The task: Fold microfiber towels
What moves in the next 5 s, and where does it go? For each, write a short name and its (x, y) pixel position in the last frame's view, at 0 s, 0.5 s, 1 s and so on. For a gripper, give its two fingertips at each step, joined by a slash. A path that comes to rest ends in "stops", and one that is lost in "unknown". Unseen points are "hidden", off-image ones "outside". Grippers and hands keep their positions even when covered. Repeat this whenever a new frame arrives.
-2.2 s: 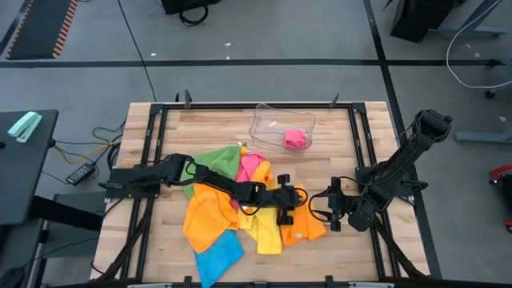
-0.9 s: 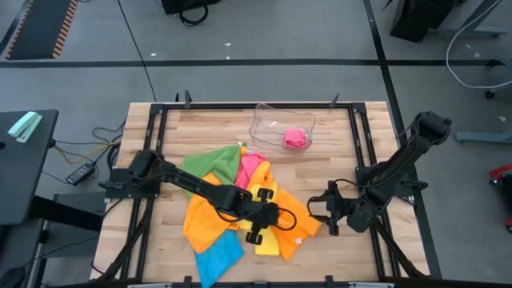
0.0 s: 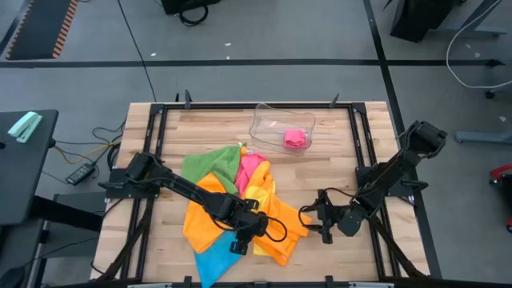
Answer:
orange microfiber towel: (282, 228) (282, 228) (282, 227) (284, 222) (286, 216) (288, 210) (289, 210) (304, 214) stops
robot's left gripper: (254, 231)/(253, 236) (257, 232)/(255, 243) (259, 233)/(256, 241) (277, 232)/(274, 240) (275, 209)/(275, 216) (260, 205)/(259, 211) (261, 206)/(261, 215) (258, 206)/(258, 216) (268, 211)/(267, 219) (291, 205)/(290, 216) (298, 204)/(297, 215)
robot's right gripper: (302, 225)/(301, 211) (292, 225)/(291, 211) (296, 229)/(295, 216) (311, 197)/(312, 185) (301, 216)/(301, 202) (295, 223)/(296, 210) (299, 225)/(299, 212) (325, 223)/(323, 210) (323, 215)/(321, 202) (321, 212)/(320, 198) (316, 204)/(317, 190)

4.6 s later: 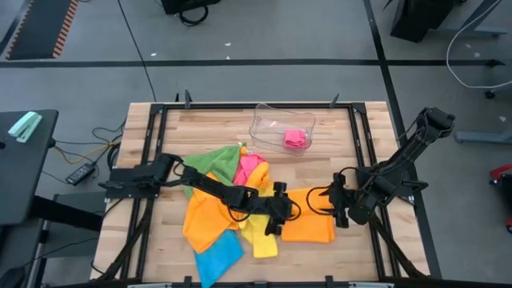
robot's left gripper: (296, 203)/(294, 214) (298, 207)/(297, 217) (296, 209)/(294, 218) (295, 211)/(295, 212) (291, 216)/(291, 216) (289, 220)/(289, 220) (286, 219)/(285, 221) stops
robot's right gripper: (319, 209)/(319, 195) (316, 204)/(317, 191) (315, 204)/(316, 190) (315, 204)/(316, 190) (315, 204)/(316, 191) (314, 207)/(315, 193) (314, 227)/(314, 213) (316, 227)/(316, 213) (316, 230)/(315, 216) (317, 226)/(316, 217) (317, 222)/(317, 219)

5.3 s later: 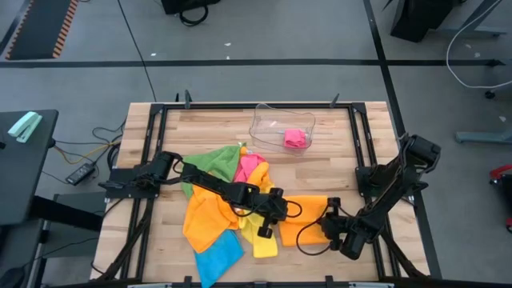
robot's left gripper: (285, 219)/(284, 221) (288, 223)/(287, 224) (290, 235)/(290, 236) (290, 241)/(290, 242) (290, 243)/(289, 245) (290, 242)/(289, 248) (298, 227)/(297, 237) (289, 226)/(289, 235) stops
robot's right gripper: (317, 222)/(317, 220) (322, 224)/(321, 222) (326, 229)/(325, 226) (327, 232)/(327, 230) (328, 237)/(327, 234) (330, 245)/(328, 237) (328, 241)/(325, 232) (311, 232)/(310, 221) (302, 231)/(302, 212) (308, 234)/(306, 214) (317, 231)/(317, 213)

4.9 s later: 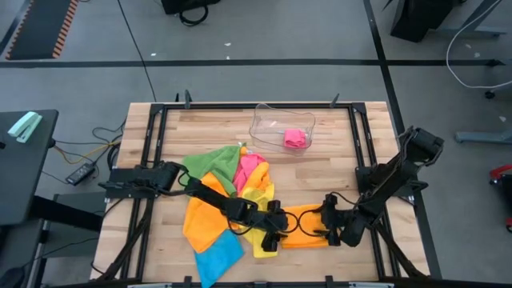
orange microfiber towel: (306, 226) (305, 227) (304, 228) (304, 228) (305, 222) (306, 213) (308, 213) (309, 214) (309, 214) (309, 215) (314, 218)
robot's right gripper: (316, 231)/(315, 212) (317, 236)/(315, 217) (307, 251)/(303, 232) (311, 254)/(307, 235) (318, 239)/(314, 222) (321, 210)/(321, 194) (322, 230)/(320, 212) (299, 251)/(297, 232) (299, 247)/(298, 234) (304, 234)/(304, 233) (325, 249)/(325, 248)

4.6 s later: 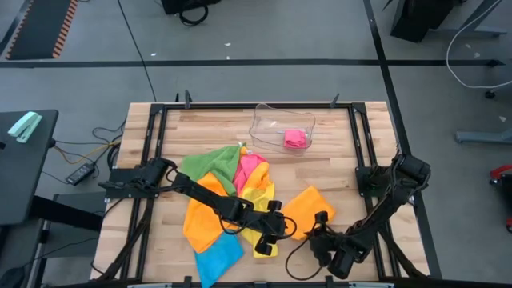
orange microfiber towel: (309, 215) (315, 218) (322, 221) (323, 223) (315, 224) (308, 225) (308, 225) (307, 225) (308, 227) (310, 230) (312, 239)
robot's left gripper: (288, 228)/(286, 238) (290, 232)/(288, 242) (305, 222)/(305, 231) (316, 218)/(316, 227) (306, 220)/(307, 228) (292, 218)/(294, 226) (296, 221)/(295, 229) (297, 224)/(296, 232) (295, 224)/(294, 231) stops
robot's right gripper: (305, 234)/(305, 234) (332, 246)/(332, 246) (336, 241)/(335, 239) (344, 250)/(339, 242) (339, 242)/(338, 232) (339, 240)/(337, 230) (326, 254)/(323, 244) (310, 261)/(306, 249) (309, 250)/(307, 243) (312, 252)/(312, 252) (319, 257)/(319, 257)

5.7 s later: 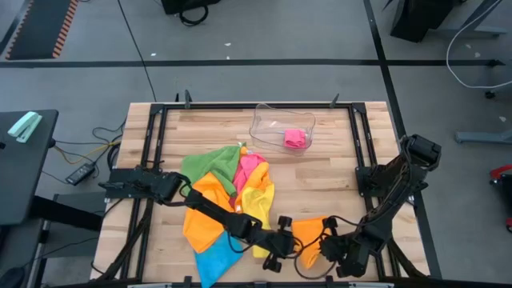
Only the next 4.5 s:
orange microfiber towel: (312, 239) (309, 236) (309, 233) (310, 232) (310, 232) (309, 229) (310, 226) stops
robot's left gripper: (299, 245)/(297, 251) (293, 237)/(293, 241) (292, 238)/(291, 242) (292, 240)/(291, 244) (292, 241)/(291, 243) (292, 241)/(291, 243) (292, 241)/(292, 243) (292, 241)/(292, 243) (292, 242)/(292, 244) (300, 239)/(300, 242)
robot's right gripper: (318, 250)/(318, 250) (314, 232)/(314, 232) (312, 229)/(312, 227) (313, 230)/(313, 219) (308, 231)/(307, 221) (303, 230)/(303, 228) (304, 219)/(304, 219) (307, 217)/(307, 215) (312, 216)/(313, 208) (313, 238)/(312, 229)

